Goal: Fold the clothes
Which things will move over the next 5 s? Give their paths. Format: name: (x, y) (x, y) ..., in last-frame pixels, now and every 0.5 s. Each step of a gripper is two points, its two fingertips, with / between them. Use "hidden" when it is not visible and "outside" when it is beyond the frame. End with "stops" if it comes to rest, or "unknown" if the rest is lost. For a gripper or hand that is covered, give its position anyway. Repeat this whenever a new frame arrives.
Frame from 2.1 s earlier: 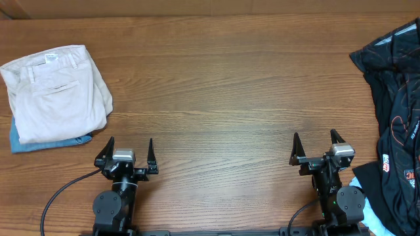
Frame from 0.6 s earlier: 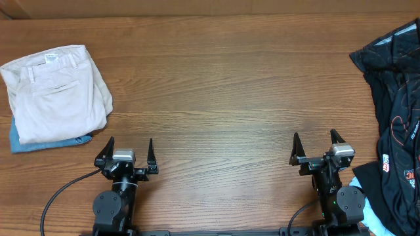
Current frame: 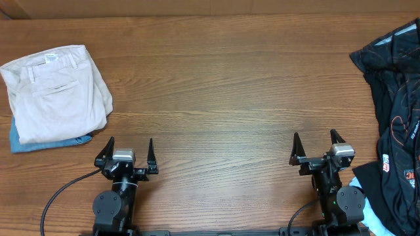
black printed jersey: (404, 105) (404, 105) (404, 105) (404, 105) (404, 105) (404, 105) (404, 105) (404, 105) (404, 105) (367, 103) (324, 101)
robot's left gripper: (114, 138)/(150, 139) (115, 138)/(150, 138) (107, 117)/(146, 116) (110, 107)/(148, 106) stops
robot's right gripper: (295, 135)/(330, 131) (309, 133)/(344, 136) (337, 102)/(379, 112) (341, 73)/(379, 83) outside outside outside outside outside (355, 78)/(355, 78) (229, 82)/(230, 82)

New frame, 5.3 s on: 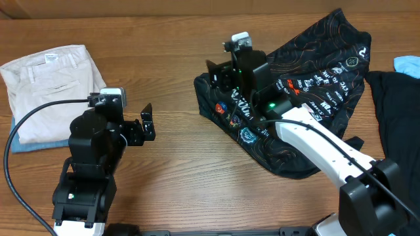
black printed jersey: (295, 100) (295, 100) (295, 100) (295, 100) (274, 89) (252, 78) (236, 74) (232, 73) (232, 73) (232, 73) (224, 75)
robot's left gripper: (110, 106)/(148, 106) (138, 92)/(170, 95) (180, 90)/(207, 94) (192, 91)/(216, 93) (207, 94)/(207, 94) (156, 34)/(159, 34) (141, 89)/(168, 79) (165, 124)/(190, 117) (178, 126)/(197, 119) (186, 122)/(188, 121) (164, 127)/(164, 127)
robot's right gripper: (212, 65)/(243, 56) (289, 81)/(327, 81) (310, 96)/(349, 100) (309, 96)/(348, 100) (309, 96)/(348, 100) (309, 96)/(348, 100) (309, 96)/(348, 100) (309, 97)/(347, 100) stops

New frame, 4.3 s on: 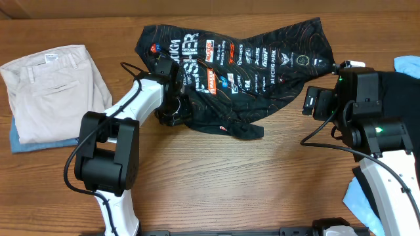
black printed jersey: (232, 73) (231, 75) (210, 76) (209, 77) (209, 77) (210, 85) (212, 92) stops
robot's left gripper: (183, 122)/(192, 119) (181, 130)/(181, 130) (125, 114)/(125, 114) stops
robot's right gripper: (309, 97)/(347, 101) (309, 97)/(347, 101) (296, 96)/(331, 99) (286, 83)/(315, 86) (285, 84)/(311, 87) (298, 92)/(298, 92) (312, 78)/(327, 79) (303, 103)/(328, 103) (292, 101)/(310, 103) (288, 105)/(302, 107) (299, 117)/(300, 117)

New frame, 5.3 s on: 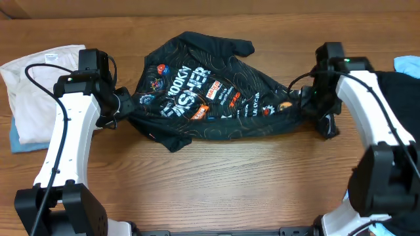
black printed jersey: (216, 94) (217, 94) (219, 97) (219, 97) (219, 97) (220, 96) (221, 94) (221, 94) (224, 95) (226, 97) (227, 97)
robot's right gripper: (309, 113)/(310, 113) (310, 112)/(314, 113) (308, 114)/(316, 115) (302, 125)/(309, 127) (301, 132)/(301, 132) (306, 96)/(306, 96) (293, 93)/(309, 96) (294, 77)/(307, 79) (292, 110)/(301, 111) (299, 104)/(311, 106) (303, 95)/(316, 97)

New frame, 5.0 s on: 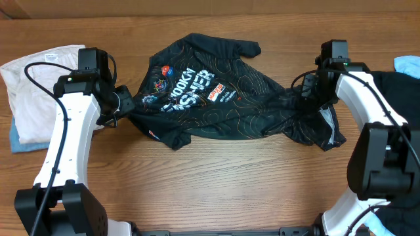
black printed jersey: (227, 97) (227, 97) (227, 97) (227, 97) (228, 95) (231, 91) (229, 94) (218, 96) (213, 84) (219, 36) (227, 47)
robot's left gripper: (125, 112)/(125, 112) (125, 112)/(125, 112) (125, 112)/(125, 112) (125, 112)/(125, 112) (130, 107)/(130, 107) (118, 73)/(118, 73) (69, 63)/(69, 63) (52, 64)/(52, 64) outside outside (147, 66)/(147, 66)
robot's right gripper: (303, 95)/(316, 97) (300, 100)/(313, 102) (308, 102)/(308, 102) (313, 99)/(313, 99) (318, 99)/(318, 99) (345, 76)/(345, 76) (393, 65)/(393, 65) outside (356, 5)/(356, 5) outside (359, 63)/(359, 63)

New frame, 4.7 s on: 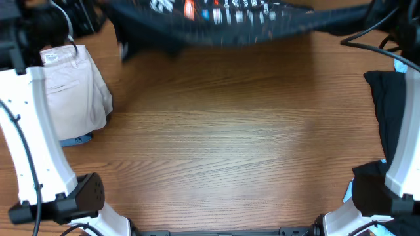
black printed jersey: (223, 18) (230, 66) (233, 80) (233, 89) (234, 103) (232, 94) stops
robot's left gripper: (113, 15)/(113, 15) (152, 94)/(152, 94) (148, 131)/(148, 131) (140, 147)/(140, 147) (140, 159)/(140, 159) (141, 132)/(141, 132) (145, 115)/(145, 115) (146, 107)/(146, 107) (146, 107)/(146, 107) (145, 107)/(147, 107) (155, 135)/(157, 135)
robot's right gripper: (384, 13)/(384, 13) (357, 86)/(357, 86) (358, 116)/(359, 116) (352, 135)/(353, 135) (363, 145)/(363, 145) (352, 128)/(352, 129) (346, 113)/(346, 113) (342, 103)/(342, 103) (333, 94)/(335, 95) (324, 102)/(335, 106) (323, 109)/(334, 114)

